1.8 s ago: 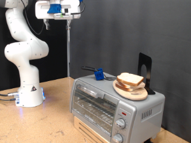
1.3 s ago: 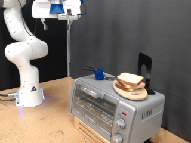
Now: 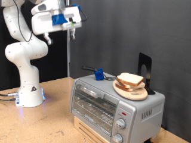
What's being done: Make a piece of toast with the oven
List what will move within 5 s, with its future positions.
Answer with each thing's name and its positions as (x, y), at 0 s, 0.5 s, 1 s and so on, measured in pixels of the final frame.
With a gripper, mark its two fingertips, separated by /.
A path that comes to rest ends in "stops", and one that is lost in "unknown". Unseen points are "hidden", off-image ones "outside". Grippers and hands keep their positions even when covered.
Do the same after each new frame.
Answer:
glass oven door with handle: (93, 108) (93, 108) (93, 108) (93, 108) (93, 108) (92, 109) (88, 111) (83, 118) (79, 124) (76, 130) (73, 134)
gripper: (52, 44)/(71, 40) (54, 52)/(72, 46) (61, 65)/(79, 59) (67, 70)/(85, 64) (66, 80)/(83, 75) (67, 90)/(84, 86) (55, 93)/(74, 91) (43, 102)/(62, 101) (33, 111)/(54, 111) (26, 123)/(47, 124) (27, 135)/(47, 137)

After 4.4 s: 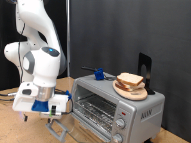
glass oven door with handle: (76, 130) (74, 133) stops
gripper: (27, 120)/(48, 121) (26, 133)/(47, 135) (33, 135)/(53, 135) (38, 125)/(58, 122) (49, 117)/(67, 107) (58, 102)/(72, 88) (58, 98)/(71, 84) (59, 94)/(71, 80) (59, 92)/(72, 78) (59, 92)/(72, 78) (67, 86)/(77, 71)

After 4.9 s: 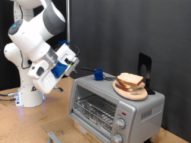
gripper: (63, 90)/(74, 75) (75, 74)/(83, 61) (80, 67)/(87, 57) (90, 50)/(90, 41) (87, 43)/(86, 38) (89, 43)/(89, 38) (92, 43)/(91, 39) (93, 49)/(93, 45) (95, 61)/(95, 57) (98, 70)/(97, 65) (98, 74)/(98, 69)

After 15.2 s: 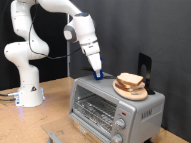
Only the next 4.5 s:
black spatula with blue grip block: (99, 74) (99, 74) (99, 73) (99, 73) (101, 71) (103, 66) (101, 65) (94, 65) (91, 67) (79, 67)
gripper: (98, 76)/(96, 71) (99, 77)/(96, 72) (99, 77)/(96, 72) (99, 76)/(97, 74) (99, 75)/(98, 73) (101, 66)/(99, 63) (101, 67)/(101, 64) (88, 68)/(90, 66) (84, 69)/(87, 67) (72, 71)/(75, 68)

